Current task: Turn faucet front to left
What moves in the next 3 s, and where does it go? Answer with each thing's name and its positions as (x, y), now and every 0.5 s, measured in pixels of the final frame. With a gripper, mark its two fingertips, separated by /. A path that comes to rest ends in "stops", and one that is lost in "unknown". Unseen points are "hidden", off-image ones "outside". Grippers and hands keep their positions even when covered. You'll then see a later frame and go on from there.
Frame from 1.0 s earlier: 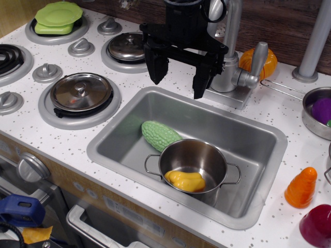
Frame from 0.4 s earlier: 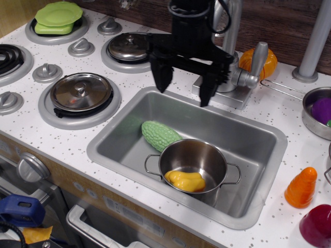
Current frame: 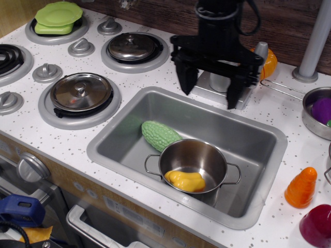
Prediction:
silver curved faucet spout: (220, 24) (220, 24) (217, 22) (212, 21) (209, 19) (207, 17) (206, 14)
black robot gripper: (187, 95)/(231, 109) (211, 86)/(254, 101) (207, 75)/(247, 91) (196, 64)/(233, 80) (186, 53)/(219, 69) (178, 45)/(208, 61) (171, 44)/(199, 59)

